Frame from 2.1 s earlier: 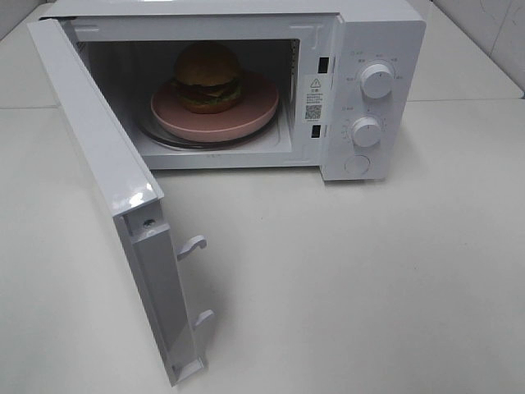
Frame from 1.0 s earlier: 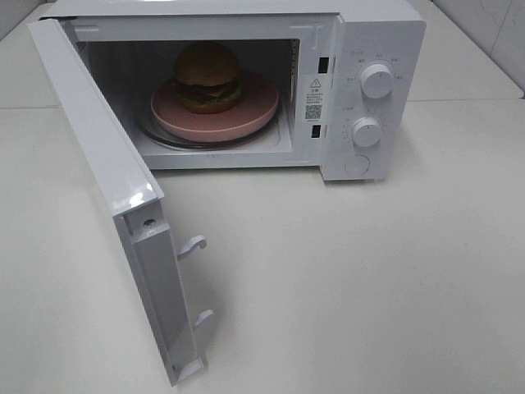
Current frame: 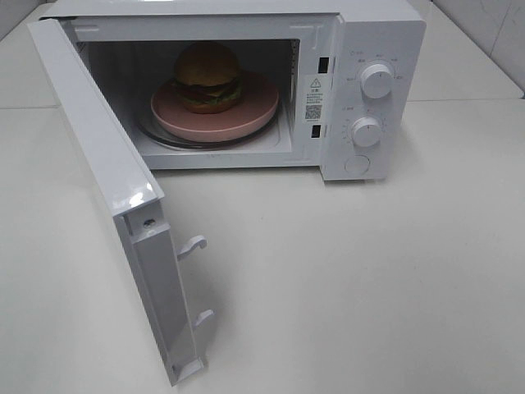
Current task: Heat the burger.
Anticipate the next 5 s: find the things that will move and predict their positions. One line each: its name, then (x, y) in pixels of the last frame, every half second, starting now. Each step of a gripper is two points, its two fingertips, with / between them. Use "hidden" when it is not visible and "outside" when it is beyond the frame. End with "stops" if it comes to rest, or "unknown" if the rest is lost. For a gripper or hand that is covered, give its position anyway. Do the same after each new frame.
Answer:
white microwave door: (115, 187) (115, 187) (115, 187) (115, 187) (115, 187) (115, 187) (115, 187) (142, 173) (177, 136) (199, 109) (198, 107)
left gripper: outside outside outside outside outside outside (27, 115)/(30, 123) (76, 128)/(79, 136) (128, 106)/(132, 115) (182, 85)/(186, 94) (237, 76)/(241, 85)

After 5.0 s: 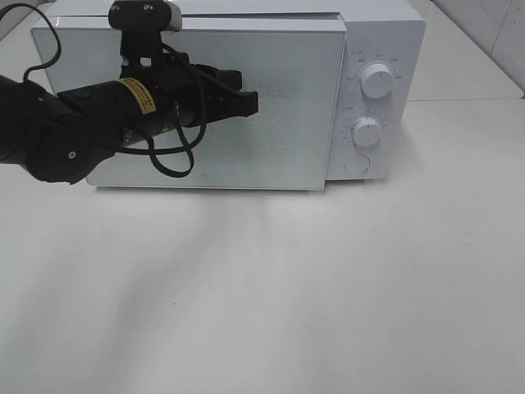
left gripper: (237, 76)/(241, 85) (285, 78)/(290, 86) (310, 72)/(315, 80) (308, 96)/(341, 108) (212, 141)/(295, 194) (106, 185)/(212, 259) (75, 216)/(159, 248) (0, 182)/(80, 209) outside outside outside

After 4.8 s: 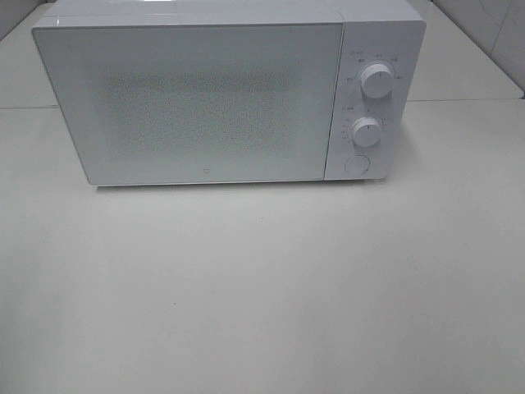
right gripper: outside outside outside outside outside outside outside outside outside (493, 91)/(523, 94) (475, 101)/(514, 104)

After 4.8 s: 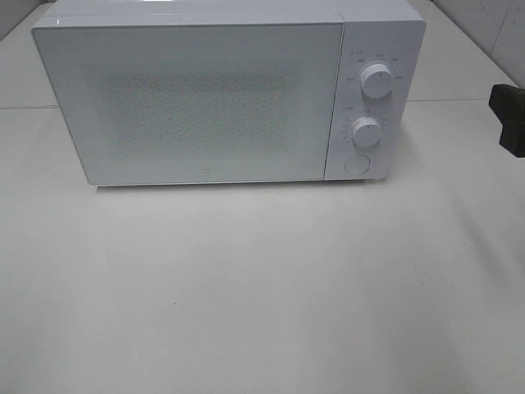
right gripper: (494, 93)/(523, 97) (454, 110)/(503, 113) (414, 127)/(482, 129) (377, 141)/(461, 142) (360, 136)/(439, 137) (342, 131)/(417, 132) (330, 129)/(400, 129) (332, 131)/(394, 130) (350, 132)/(381, 130) (353, 126)/(378, 138) (362, 120)/(368, 145)

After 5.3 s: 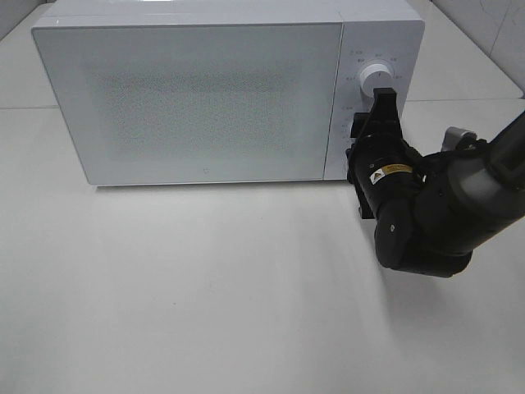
right gripper: (366, 118)/(365, 145) (365, 118)/(365, 145) (350, 119)/(352, 161) (331, 120)/(335, 180) (327, 114)/(335, 176) (320, 44)/(342, 108) (349, 67)/(369, 95) (400, 138)/(440, 164) (451, 209)/(510, 233) outside outside

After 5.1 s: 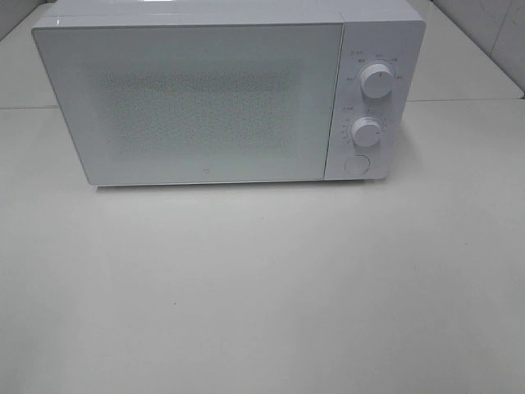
right gripper: outside outside outside outside outside outside (504, 86)/(515, 109) (464, 104)/(491, 151) (415, 136)/(440, 176) (407, 148)/(424, 177) (399, 159)/(409, 178)

